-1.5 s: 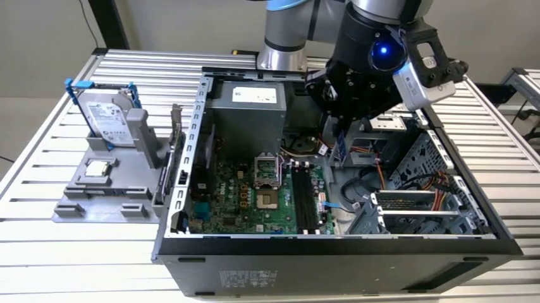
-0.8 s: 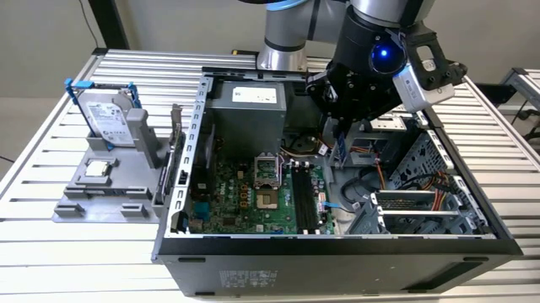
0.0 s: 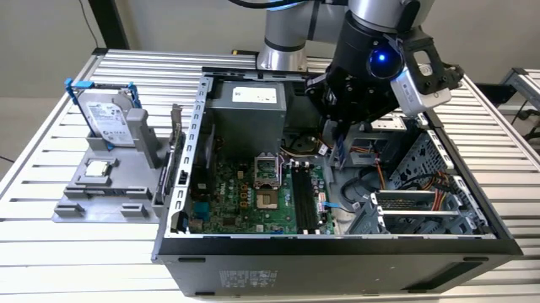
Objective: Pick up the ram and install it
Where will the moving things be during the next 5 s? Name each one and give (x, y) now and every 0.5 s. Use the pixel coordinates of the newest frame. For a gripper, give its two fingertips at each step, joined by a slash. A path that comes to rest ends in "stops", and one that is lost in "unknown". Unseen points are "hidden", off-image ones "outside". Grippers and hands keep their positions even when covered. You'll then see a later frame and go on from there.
RAM stick: (339, 151) (338, 152) (338, 154) (337, 156) (337, 157) (337, 157) (337, 157) (336, 159) (334, 162) (333, 166) (332, 169)
gripper: (338, 136)/(338, 136) (337, 137)/(337, 137) (336, 139)/(336, 139) (335, 140)/(335, 140) (335, 141)/(335, 141) (335, 141)/(335, 141) (335, 142)/(335, 142) (335, 142)/(335, 142) (333, 147)/(333, 147) (331, 150)/(331, 150) (331, 154)/(331, 154)

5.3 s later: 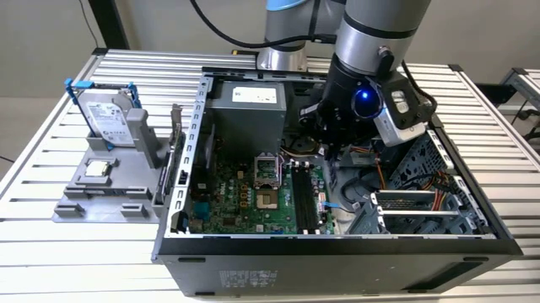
RAM stick: (332, 171) (331, 174) (330, 177) (329, 180) (328, 183) (327, 185) (326, 187) (325, 189) (325, 191) stops
gripper: (330, 156)/(330, 156) (329, 159)/(329, 159) (328, 162)/(328, 162) (327, 165)/(327, 165) (326, 168)/(326, 168) (325, 170)/(325, 170) (324, 172)/(324, 172) (324, 175)/(324, 175) (323, 177)/(323, 177) stops

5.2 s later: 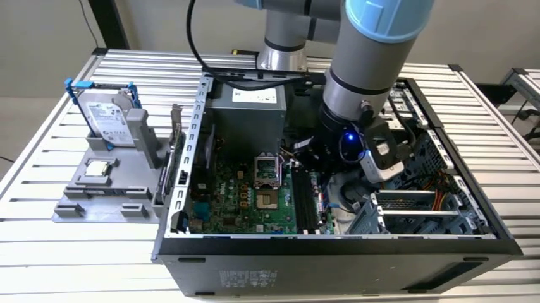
RAM stick: (324, 194) (323, 196) (323, 197) (321, 199) (321, 200) (320, 202) (319, 202) stops
gripper: (322, 181)/(322, 181) (321, 183)/(321, 183) (321, 185)/(321, 185) (320, 186)/(320, 186) (319, 188)/(319, 188) (318, 190)/(318, 190) (316, 191)/(316, 191) stops

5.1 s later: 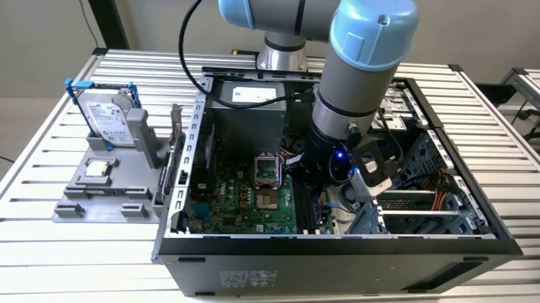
gripper: (314, 193)/(314, 193) (314, 194)/(314, 194) (314, 194)/(314, 194) (314, 194)/(314, 194) (314, 194)/(314, 194) (313, 195)/(313, 195) (313, 196)/(313, 196) (313, 196)/(313, 196) (337, 192)/(291, 192) (338, 191)/(292, 191) (341, 185)/(293, 185)

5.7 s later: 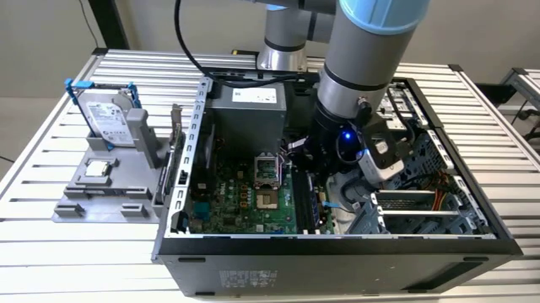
gripper: (344, 178)/(295, 178) (318, 181)/(318, 181) (319, 181)/(319, 181) stops

